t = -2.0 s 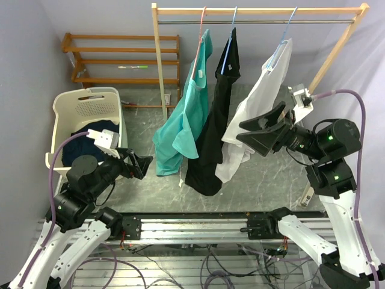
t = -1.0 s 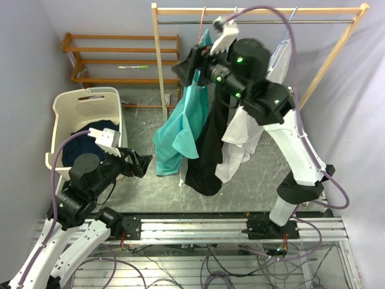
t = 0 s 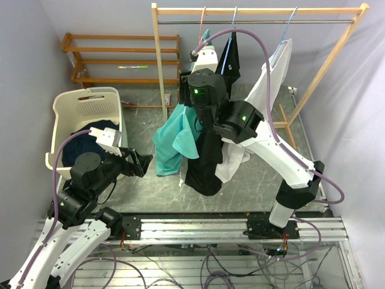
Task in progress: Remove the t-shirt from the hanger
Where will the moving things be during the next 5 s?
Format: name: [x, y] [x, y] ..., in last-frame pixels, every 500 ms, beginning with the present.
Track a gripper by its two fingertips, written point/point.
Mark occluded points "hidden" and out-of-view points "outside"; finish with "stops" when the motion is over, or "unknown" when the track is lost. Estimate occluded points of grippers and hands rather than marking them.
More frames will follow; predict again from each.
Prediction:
teal t-shirt: [186, 117] [184, 116] [186, 119] [196, 122] [209, 144] [206, 178] [203, 183] [198, 186] [197, 189] [196, 190] [190, 189]
pink hanger: [198, 59] [193, 60] [196, 60] [203, 60] [208, 97] [194, 154] [188, 164] [184, 165] [184, 169] [184, 170] [180, 170]
robot's left gripper: [133, 149]/[151, 155] [133, 149]/[151, 154] [134, 149]/[151, 154] [133, 149]/[150, 154] [127, 149]/[145, 159] [153, 129]/[162, 150] [164, 141]/[169, 160] [171, 157]/[171, 157] [171, 161]/[171, 168] [171, 168]/[171, 168] [165, 166]/[165, 166]
robot's right gripper: [182, 85]/[195, 84] [193, 83]/[194, 83] [200, 76]/[201, 76] [213, 67]/[214, 67] [228, 114]/[228, 114] [229, 163]/[229, 162] [224, 169]/[224, 168] [221, 168]/[221, 168] [223, 171]/[223, 170] [224, 171]/[224, 171] [237, 182]/[244, 161]

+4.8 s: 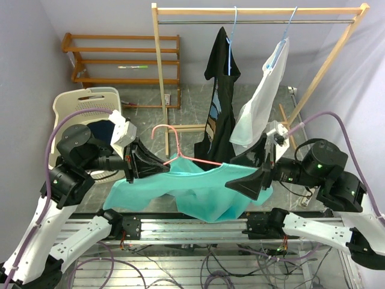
teal t-shirt: [191, 190] [188, 187] [194, 185] [191, 185] [185, 188] [178, 192] [170, 196] [167, 197] [173, 193] [181, 193] [180, 194]
pink hanger: [182, 170] [178, 169] [173, 169] [172, 167] [171, 163] [175, 165] [179, 168] [182, 170] [192, 161] [199, 160] [196, 160]
robot's left gripper: [169, 168]/[169, 168] [163, 166]/[163, 166] [158, 169]/[158, 169] [156, 169]/[156, 169] [155, 165]/[155, 165] [155, 161]/[155, 161] [167, 168]/[167, 168] [169, 171]/[169, 171] [167, 152]/[169, 158] [145, 146]/[154, 153] [129, 153]/[139, 160]
robot's right gripper: [226, 182]/[230, 161] [247, 169]/[248, 168] [275, 162]/[275, 161] [269, 164]/[270, 164] [257, 167]/[257, 167] [252, 174]/[257, 172] [249, 173]/[252, 161] [221, 175]/[224, 164] [228, 169]/[228, 169] [238, 172]/[238, 171] [230, 171]/[230, 171]

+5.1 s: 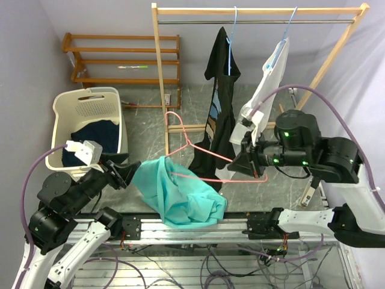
teal t-shirt: [179, 194] [180, 193] [180, 194] [181, 192] [182, 186] [179, 180] [174, 188] [171, 190] stops
pink hanger: [196, 160] [199, 159] [208, 161] [217, 158] [218, 156] [226, 143] [233, 138] [224, 87] [206, 69] [193, 64] [189, 59]
robot's left gripper: [128, 153]/[140, 160] [136, 153]/[149, 160] [143, 154]/[156, 159] [150, 158]/[153, 160] [155, 159]/[162, 165] [147, 156]/[147, 156] [140, 154]/[150, 157] [136, 154]/[149, 158] stops
robot's right gripper: [228, 167]/[229, 167] [229, 169]/[229, 168] [241, 171]/[241, 170] [251, 171]/[252, 170] [251, 172]/[251, 171] [262, 160]/[263, 159] [261, 161]/[261, 161] [236, 100]/[237, 100] [223, 77]/[224, 77] [196, 81]/[197, 80] [197, 107]/[223, 100]

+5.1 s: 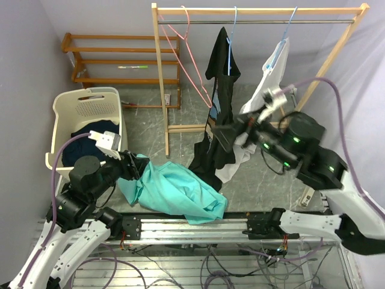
teal t-shirt: [171, 190] [171, 190] [173, 190] [174, 190] [177, 192] [181, 169] [140, 131] [107, 99] [89, 93] [94, 119] [94, 137]
pink hanger: [188, 57] [192, 64] [188, 61] [191, 63] [184, 64] [191, 63] [185, 64] [187, 64] [186, 64] [184, 64] [189, 64]
robot's left gripper: [136, 154]/[149, 158] [159, 165]/[169, 167] [163, 184]/[184, 187] [160, 190]/[180, 190] [176, 190]/[176, 190] [170, 153]/[170, 153] [131, 106]/[131, 106] [83, 74]/[83, 74] [60, 60]/[60, 60] [63, 96]/[78, 85] [113, 131]/[121, 127]
robot's right gripper: [211, 127]/[232, 116] [241, 177]/[258, 165] [248, 176]/[266, 166] [248, 177]/[265, 167] [246, 176]/[263, 167] [243, 175]/[262, 166] stops

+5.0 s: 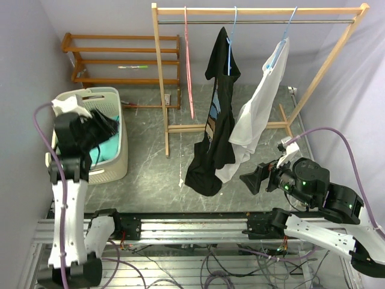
pink hanger: [189, 64] [181, 64] [186, 64] [185, 64] [187, 64] [183, 64] [186, 64] [189, 64] [177, 63] [186, 62] [178, 61]
black printed t-shirt: [215, 123] [215, 123] [216, 122] [216, 120] [215, 119] [220, 115] [231, 115] [239, 129] [241, 183] [228, 187] [220, 183]
light blue hanger: [229, 58] [229, 58] [230, 58] [231, 58] [229, 58] [233, 55] [245, 55] [251, 89] [230, 160] [214, 171] [208, 165]
robot's left gripper: [108, 127]/[117, 122] [127, 147]/[133, 147] [132, 146]/[139, 146] [136, 147]/[142, 148] [138, 148]/[144, 149] [138, 148]/[144, 149] [138, 149]/[145, 149] [140, 150]/[150, 154] [140, 138]/[150, 159] [152, 123]/[160, 143] [171, 138]/[175, 158]
robot's right gripper: [241, 175]/[259, 166] [240, 150]/[253, 144] [210, 89]/[232, 87] [227, 82]/[243, 82] [227, 80]/[229, 80] [232, 76]/[233, 76] [248, 64]/[249, 64] [260, 106]/[261, 106] [254, 173]/[254, 172] [241, 181]/[241, 180] [235, 173]/[235, 172]

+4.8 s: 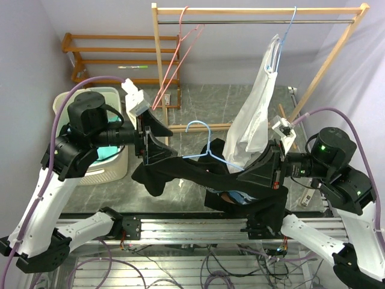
pink hanger: [176, 60] [184, 63] [184, 63] [181, 63] [187, 64] [184, 64] [185, 64] [181, 64] [189, 64] [185, 64] [185, 64]
black printed t-shirt: [223, 184] [214, 180] [209, 178] [202, 180] [197, 181] [191, 182] [184, 184] [186, 184] [201, 184] [182, 198] [179, 208]
light blue hanger: [210, 167] [202, 162] [199, 156] [198, 158] [195, 159] [188, 158] [181, 156] [179, 154] [186, 147] [193, 141] [195, 161]
robot's left gripper: [172, 134]/[177, 153] [174, 137]/[177, 156] [181, 146]/[182, 148] [184, 147]/[183, 151] [185, 152]/[185, 152] [175, 151]/[175, 151] [168, 150]/[168, 150] [163, 147]/[163, 147] [160, 147]/[160, 147] [166, 145]/[166, 145] [181, 158]/[181, 158]
robot's right gripper: [238, 176]/[238, 175] [229, 169]/[229, 168] [228, 166]/[228, 166] [228, 166]/[228, 166] [228, 167]/[228, 166] [235, 179]/[235, 167] [241, 182]/[241, 181] [254, 173]/[254, 172] [280, 168]/[281, 168] [258, 188]/[262, 180] [277, 198]/[276, 184]

